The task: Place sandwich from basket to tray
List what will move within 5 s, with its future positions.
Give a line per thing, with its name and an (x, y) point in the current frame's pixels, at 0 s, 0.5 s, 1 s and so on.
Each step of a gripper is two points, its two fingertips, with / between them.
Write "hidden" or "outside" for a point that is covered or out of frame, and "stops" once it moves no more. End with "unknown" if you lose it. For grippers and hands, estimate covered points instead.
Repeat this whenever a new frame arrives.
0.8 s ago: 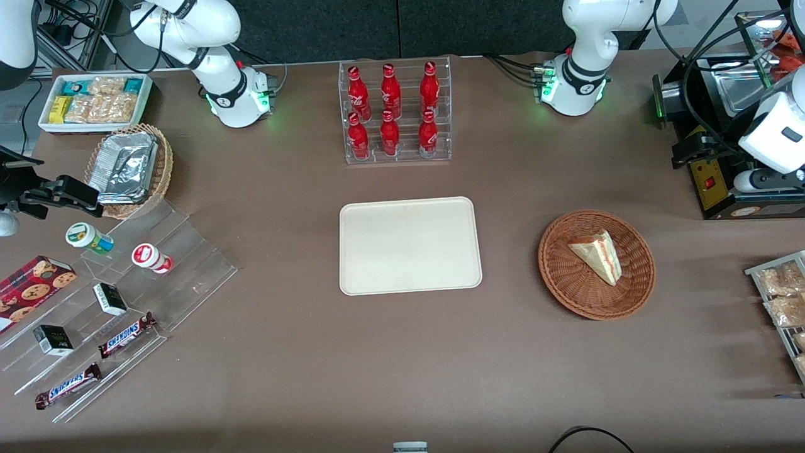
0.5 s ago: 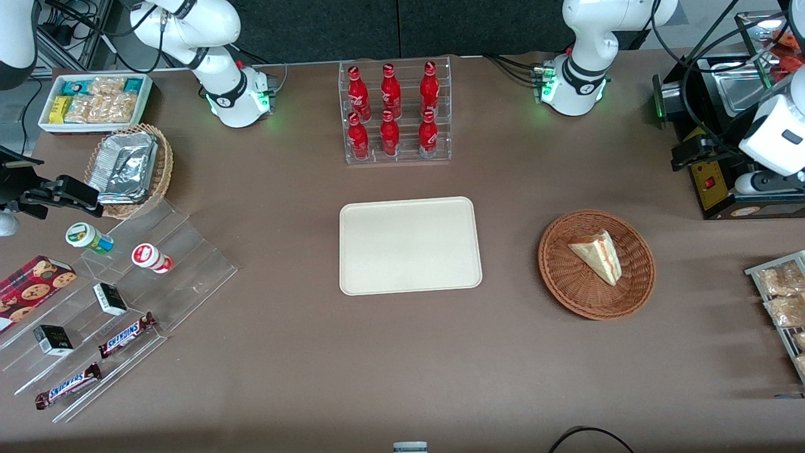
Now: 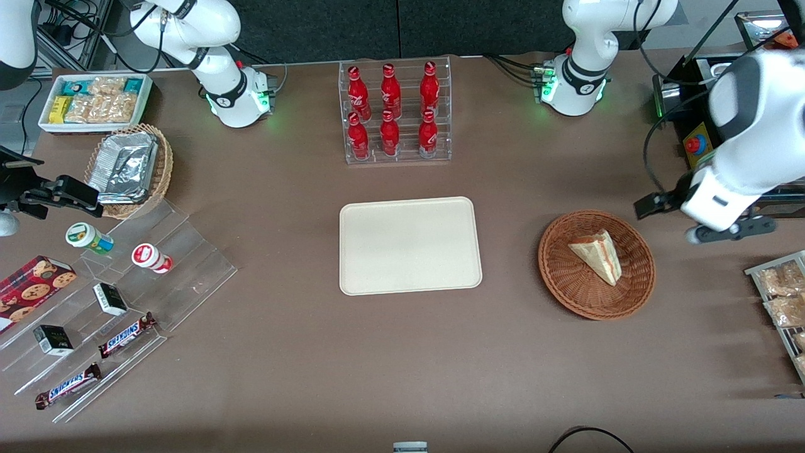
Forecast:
triangular sandwich: (599, 255) (599, 255) (599, 255) (597, 256) (595, 256) (565, 257) (508, 258) (457, 256) (424, 247) stops
gripper: (639, 216)/(681, 209) (617, 248)/(646, 229) (594, 259)/(617, 236) (585, 255)/(606, 235) (589, 249)/(597, 241) (579, 247)/(583, 243) (518, 241)/(523, 239) (448, 231)/(454, 231) (427, 224)/(432, 225) stops

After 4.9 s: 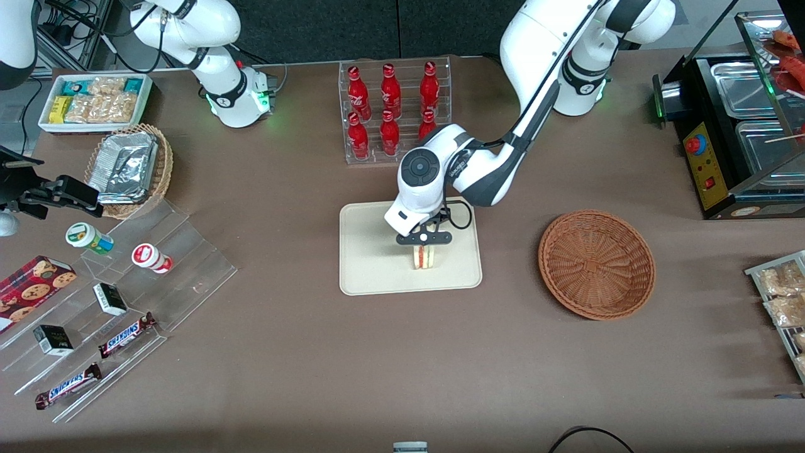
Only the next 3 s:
gripper: (421, 226)/(427, 226) (421, 227)/(427, 227) (408, 228)/(437, 227) (416, 230)/(452, 229) (489, 232)/(531, 231) (534, 247)/(577, 243) (596, 223)/(641, 214)

